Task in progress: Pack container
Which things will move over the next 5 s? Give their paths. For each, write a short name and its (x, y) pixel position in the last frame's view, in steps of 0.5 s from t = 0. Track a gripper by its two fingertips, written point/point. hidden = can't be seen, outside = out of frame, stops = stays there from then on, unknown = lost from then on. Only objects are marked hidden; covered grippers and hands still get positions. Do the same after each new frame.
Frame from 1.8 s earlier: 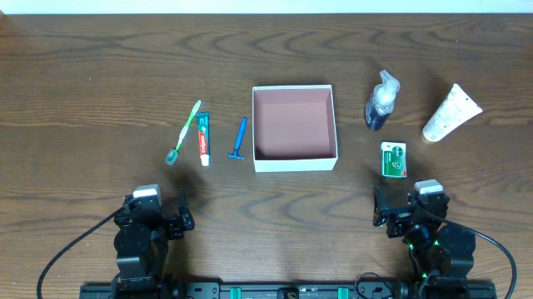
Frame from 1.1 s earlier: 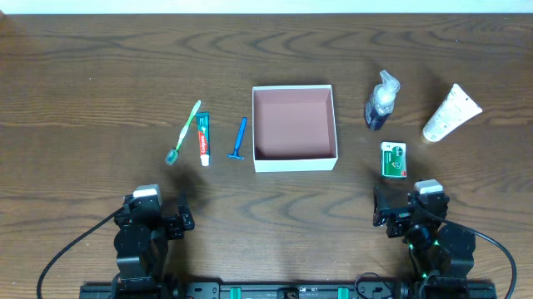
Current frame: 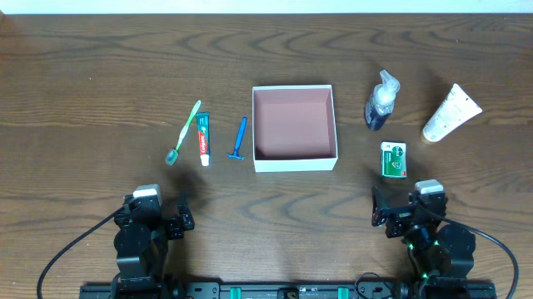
clear pump bottle with blue liquid: (381, 102) (381, 102) (381, 102) (381, 102) (381, 102) (382, 102) (383, 104) (375, 92) (332, 106) (316, 114) (317, 115)
robot's right gripper: (375, 188)/(416, 182) (386, 171)/(429, 169) (386, 107)/(428, 108) (375, 93)/(417, 92) (370, 98)/(401, 99) (374, 92)/(398, 94) (379, 93)/(394, 94) (376, 88)/(392, 88) (318, 94)/(336, 90) (306, 103)/(322, 101) (304, 102)/(333, 102)

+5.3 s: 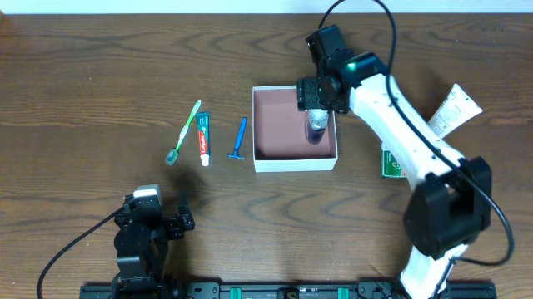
white lotion tube: (451, 114) (451, 114) (451, 114) (449, 116) (431, 109) (408, 100) (318, 98) (285, 98) (279, 98) (275, 95) (269, 94)
robot's right gripper: (303, 98)/(334, 98) (397, 67)/(444, 70) (449, 82)/(489, 85) (445, 100)/(458, 101) (457, 97)/(458, 97) (413, 84)/(413, 84) (329, 89)/(329, 89) (282, 87)/(282, 87) (267, 86)/(284, 81) (261, 78)/(285, 69) (323, 106)/(353, 95)

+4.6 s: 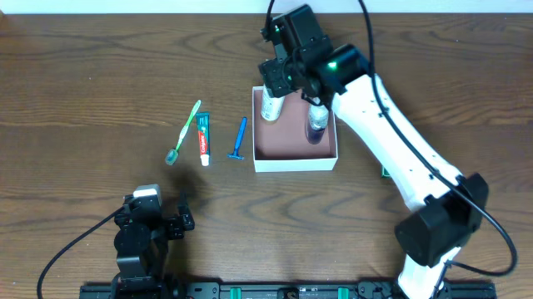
green and white soap box: (393, 159) (393, 159) (393, 159) (393, 159) (394, 161) (391, 163) (335, 133) (295, 130) (289, 136) (286, 142) (286, 145)
robot's right gripper: (266, 76)/(291, 66) (340, 113)/(371, 104) (377, 141)/(409, 143) (373, 155)/(402, 160) (383, 167)/(405, 173) (382, 170)/(402, 176) (331, 145)/(354, 143) (285, 140)/(305, 137) (282, 143)/(301, 142) (280, 141)/(302, 139) (319, 122)/(351, 122)

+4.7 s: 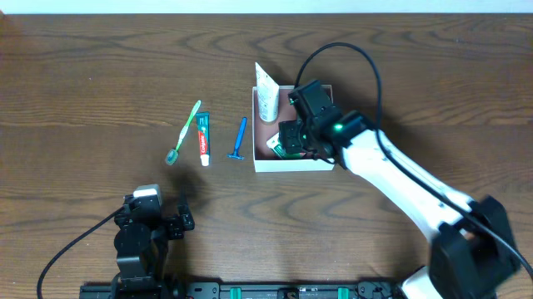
green toothbrush: (183, 134) (183, 134) (183, 134) (183, 134) (183, 134) (183, 134) (183, 134) (179, 133) (193, 135) (212, 137) (262, 138)
robot's left gripper: (142, 190)/(185, 188) (142, 190)/(185, 188) (144, 184)/(188, 184) (148, 156)/(191, 156) (156, 114)/(195, 118) (165, 122)/(193, 128) (170, 120)/(191, 126) (178, 124)/(187, 127) (177, 127)/(178, 127) (217, 132)/(219, 134) (276, 136)/(277, 137)
robot's right gripper: (281, 138)/(305, 135) (356, 114)/(391, 121) (413, 110)/(453, 132) stops

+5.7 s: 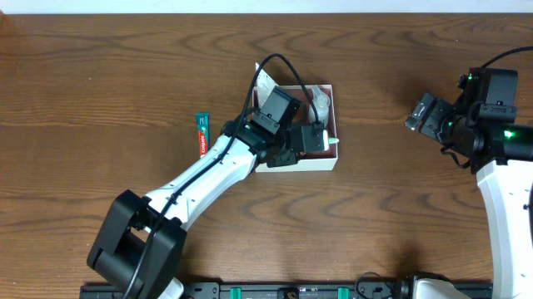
green toothbrush: (301, 144) hidden hidden hidden (292, 159) (292, 159) (292, 159) (292, 159) hidden hidden (292, 159)
Colgate toothpaste tube: (203, 138) (203, 138) (203, 138) (203, 138) (203, 138) (198, 140) (211, 134) (245, 127) (272, 144) (288, 155) (287, 156)
robot's left gripper: (302, 140)/(302, 142) (287, 139)/(289, 152) (199, 116)/(228, 136) (193, 124)/(217, 129) (196, 137)/(214, 137) (201, 143)/(206, 143) (195, 125)/(199, 125) (280, 129)/(283, 133) (292, 130)/(295, 144) (239, 111)/(269, 143) (203, 116)/(233, 125)

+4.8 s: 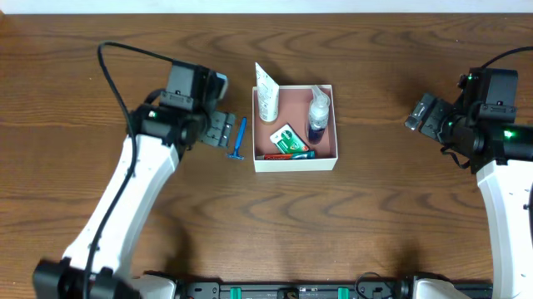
blue razor: (239, 140) (239, 140) (238, 139) (234, 139) (232, 140) (236, 147) hidden (294, 150) stops
robot's left gripper: (199, 110)/(232, 122) (211, 129)/(238, 136) (225, 131)/(251, 140) (233, 137)/(247, 142) (225, 140)/(227, 140) (221, 129)/(222, 130) (281, 145)/(281, 148) (285, 132)/(288, 143) (185, 117)/(210, 130) (122, 125)/(171, 126) (122, 128)/(171, 129)

